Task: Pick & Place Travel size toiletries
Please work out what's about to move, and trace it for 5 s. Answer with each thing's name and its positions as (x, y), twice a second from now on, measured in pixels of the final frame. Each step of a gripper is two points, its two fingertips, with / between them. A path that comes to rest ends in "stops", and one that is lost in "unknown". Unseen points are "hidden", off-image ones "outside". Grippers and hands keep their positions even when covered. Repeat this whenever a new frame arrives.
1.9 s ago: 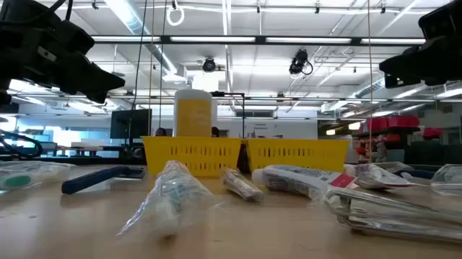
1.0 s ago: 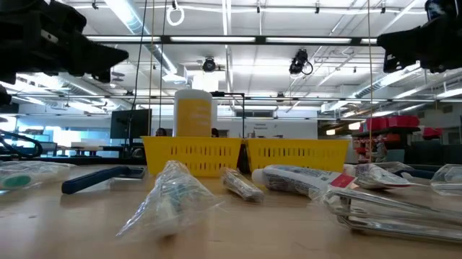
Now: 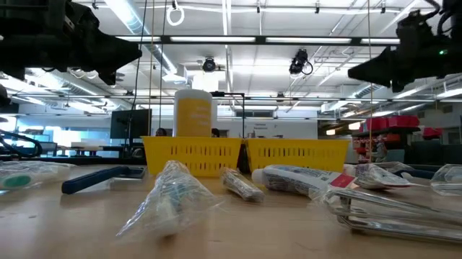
wrapped red toothbrush: (380, 170) (380, 170) (380, 170) (380, 170) (383, 167) (365, 138) (318, 85) (324, 121) (325, 136) (323, 140) (323, 140)
robot's right gripper: (346, 74)/(347, 77) (346, 110)/(352, 115) (363, 160)/(370, 162) (359, 174)/(366, 175) (360, 174)/(361, 174) (342, 139)/(343, 139) (299, 72)/(299, 73) (305, 132)/(305, 133) (296, 151)/(296, 151) (294, 144)/(293, 146) (329, 102)/(328, 108)

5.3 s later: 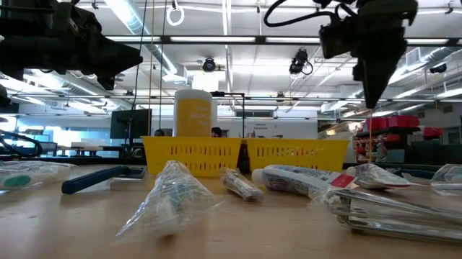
wrapped metal nail clipper: hidden hidden hidden hidden hidden (348, 73) (293, 51) (259, 43) (243, 39) (235, 39) (227, 58)
robot's left gripper: (142, 58)/(140, 53) (143, 59)/(140, 53) (143, 59)/(140, 53) (143, 59)/(140, 53) (143, 59)/(140, 53) (142, 57)/(140, 51) (146, 39)/(142, 32) (201, 39)/(199, 31) (240, 50)/(242, 42) (242, 43)/(243, 37) (239, 55)/(240, 52)
robot's right gripper: (374, 101)/(372, 107) (435, 105)/(423, 113) outside outside outside (409, 112)/(405, 117) (271, 44)/(271, 48) (250, 34)/(250, 37) (235, 38)/(236, 41) (229, 26)/(230, 30) (233, 42)/(235, 48)

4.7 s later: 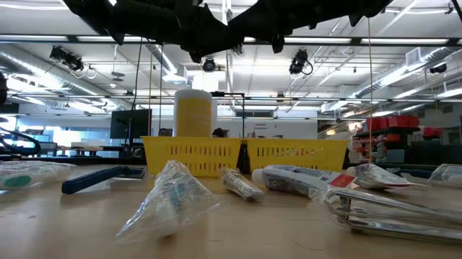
wrapped metal nail clipper: (235, 36) (222, 72) (201, 103) (201, 102) (203, 130) hidden hidden hidden hidden hidden hidden
robot's left gripper: (243, 40)/(243, 37) (226, 84)/(227, 82) (197, 123)/(198, 122) (202, 108)/(203, 106) (202, 147)/(202, 147) (194, 158)/(192, 159) (196, 130)/(193, 127) (202, 86)/(199, 80) (203, 88)/(202, 81) (209, 79)/(208, 71) (209, 80)/(208, 73)
robot's right gripper: (229, 27)/(230, 30) (247, 70)/(250, 77) (260, 86)/(263, 93) (255, 81)/(258, 88) (253, 78)/(256, 84) (257, 83)/(260, 89) (271, 63)/(269, 81) (331, 87)/(331, 108) (363, 152)/(375, 165) (352, 172)/(363, 184) (360, 186)/(359, 189)

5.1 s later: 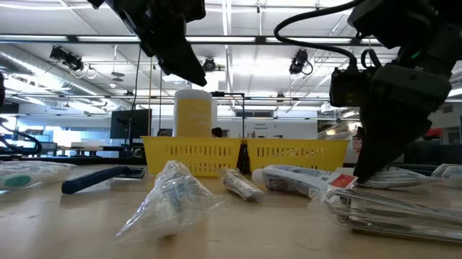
small white toothpaste tube: (382, 177) (334, 140) (287, 102) hidden hidden hidden hidden hidden hidden hidden hidden
robot's left gripper: (204, 84)/(202, 77) (188, 66)/(186, 58) (191, 63)/(190, 56) (194, 60)/(193, 53) (195, 59)/(194, 53) (192, 59)/(193, 48) (167, 70)/(171, 56) (122, 118)/(128, 110) (114, 145)/(119, 139) (112, 149)/(122, 141) (119, 148)/(134, 139)
robot's right gripper: (360, 185)/(359, 187) (318, 98)/(316, 107) (265, 73)/(267, 77) (266, 139)/(269, 138) (270, 150)/(273, 149) (264, 141)/(269, 141) (263, 105)/(268, 108) (262, 92)/(266, 97) stops

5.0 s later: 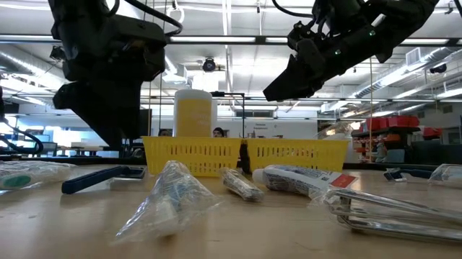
blue disposable razor: (103, 178) (96, 178) (90, 177) (84, 173) (112, 140) (158, 100) hidden hidden hidden hidden hidden
wrapped green and white toothbrush: (30, 176) (30, 176) (30, 176) (26, 175) (20, 173) stops
robot's left gripper: (119, 148)/(134, 139) (116, 146)/(133, 137) (113, 176)/(129, 171) (94, 180)/(99, 179) (125, 139)/(127, 138) (189, 106)/(190, 106) (206, 120)/(206, 120) (188, 148)/(188, 148) (193, 146)/(194, 147) (210, 138)/(212, 138) (214, 136)/(214, 137)

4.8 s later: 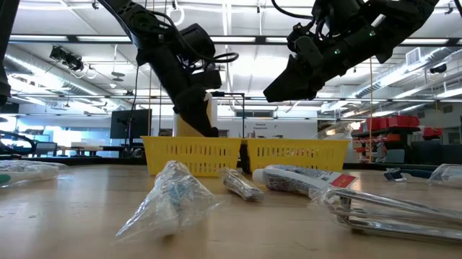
toothbrush in clear wrapper: (450, 176) (450, 176) (450, 176) (450, 176) (450, 176) (450, 176) (450, 176) (450, 176) (451, 176) (451, 157) (449, 109)
robot's left gripper: (211, 137)/(212, 138) (212, 151)/(212, 152) (223, 144)/(223, 144) (231, 132)/(232, 131) (212, 78)/(213, 71) (201, 74)/(201, 64) (187, 75)/(187, 62) (174, 71)/(174, 53) (178, 71)/(178, 56) stops
robot's right gripper: (264, 94)/(267, 99) (264, 94)/(267, 99) (264, 93)/(267, 99) (264, 94)/(267, 100) (294, 87)/(293, 95) (386, 113)/(380, 125) (459, 126)/(448, 138) outside outside outside outside

